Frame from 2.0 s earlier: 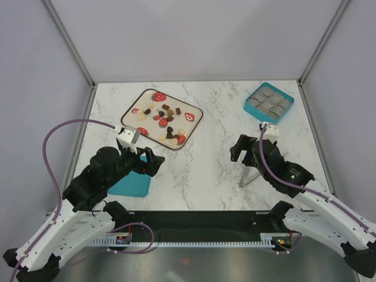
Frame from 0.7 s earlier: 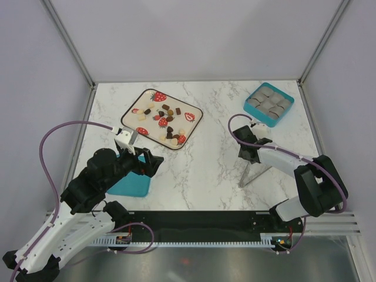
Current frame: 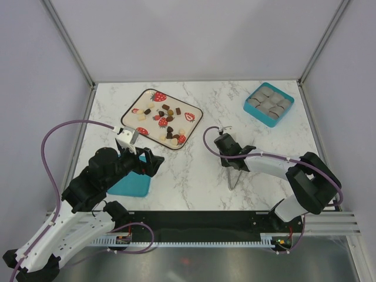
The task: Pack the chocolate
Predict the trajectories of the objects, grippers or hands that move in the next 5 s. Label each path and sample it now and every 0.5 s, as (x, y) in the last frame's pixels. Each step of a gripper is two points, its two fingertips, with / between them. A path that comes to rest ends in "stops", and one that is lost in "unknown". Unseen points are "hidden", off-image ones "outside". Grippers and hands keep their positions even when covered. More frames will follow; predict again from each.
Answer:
metal tongs: (236, 160) (234, 161) (234, 161) (234, 161) (234, 161) (234, 161) (233, 163) (221, 151) (205, 143) (196, 142) (195, 143)
robot's right gripper: (226, 160)/(227, 160) (216, 160)/(234, 157) (224, 157)/(243, 160) (225, 163)/(244, 166) (224, 164)/(242, 167) (223, 165)/(240, 167) (225, 167)/(238, 167) (219, 154)/(229, 153) (202, 146)/(211, 143) (193, 144)/(201, 140) (192, 147)/(199, 143)

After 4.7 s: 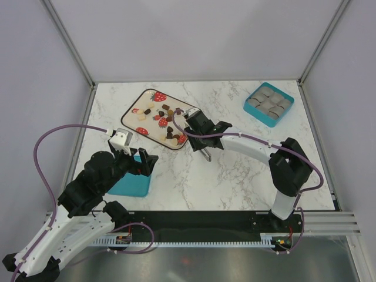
metal tongs: (196, 143) (195, 143) (195, 140) (194, 138) (194, 141) (194, 144) (195, 147) (197, 142) (221, 115) (255, 96) (270, 93)
robot's right gripper: (193, 146)/(200, 143) (192, 147)/(199, 143) (194, 143)/(200, 141) (190, 142)/(197, 139) (190, 145)/(197, 142) (190, 148)/(197, 144) (193, 150)/(199, 147) (196, 145)/(201, 142) (211, 121)/(216, 120) (263, 92)/(269, 93) (265, 97)/(270, 98)

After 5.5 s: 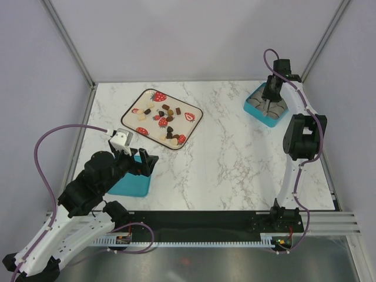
metal tongs: (269, 98) (267, 99) (266, 104) (267, 103) (245, 109) (222, 115) (204, 124) (192, 136) (188, 144) (188, 147) (189, 148)
robot's right gripper: (265, 99)/(271, 101) (264, 100)/(270, 102) (263, 104)/(269, 106) (262, 105)/(268, 106) (262, 103)/(268, 104) (228, 104)/(235, 104) (201, 129)/(208, 126) (189, 141)/(197, 136) (189, 147)/(196, 142) (187, 151)/(194, 145) (187, 152)/(193, 147)

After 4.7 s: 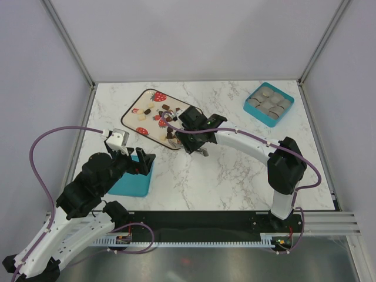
metal tongs: (188, 147) (189, 149) (189, 137) (244, 102) (272, 90) (277, 95) (277, 96) (277, 96) (276, 94) (231, 109) (198, 134)
round white chocolate: (175, 142) (175, 142) (173, 129) hidden hidden hidden hidden hidden hidden hidden (274, 100)
robot's right gripper: (187, 151)/(193, 146) (187, 153)/(193, 148) (190, 140)/(195, 136) (249, 93)/(256, 92) (270, 98)/(276, 99) (274, 99)/(280, 100) (274, 102)/(280, 104) (273, 103)/(281, 105) (271, 102)/(279, 105) (224, 113)/(232, 113) (194, 141)/(202, 136)

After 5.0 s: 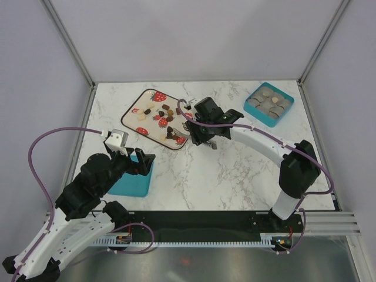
metal tongs: (195, 136) (192, 142) (192, 143) (192, 142) (192, 143) (194, 141) (196, 133) (255, 99) (277, 97) (281, 101) (280, 106)
round brown chocolate: (176, 136) (176, 136) (176, 136) (176, 136) (177, 136) (179, 133) (181, 124) hidden hidden hidden hidden
robot's right gripper: (194, 141)/(202, 136) (191, 146)/(199, 140) (191, 147)/(198, 141) (191, 146)/(198, 140) (191, 147)/(197, 142) (194, 145)/(199, 141) (195, 136)/(200, 132) (249, 100)/(255, 100) (275, 99)/(282, 100) (278, 105)/(284, 107) (278, 109)/(285, 111)

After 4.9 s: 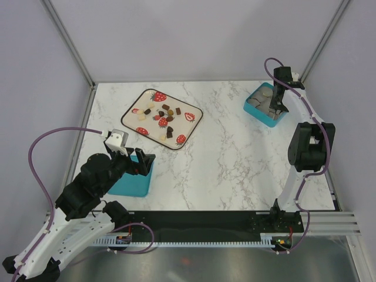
metal tongs: (280, 106) (279, 105) (277, 102) (243, 101) (207, 116) (192, 123) (188, 122) (207, 120) (237, 116) (267, 113) (276, 114)
robot's right gripper: (278, 110)/(285, 111) (277, 109)/(285, 111) (274, 107)/(282, 108) (242, 102)/(251, 102) (201, 118)/(209, 116) (190, 128)/(198, 125) (185, 124)/(192, 122) (185, 124)/(192, 122) (201, 122)/(208, 120) (261, 114)/(268, 114) (273, 119)/(280, 120)

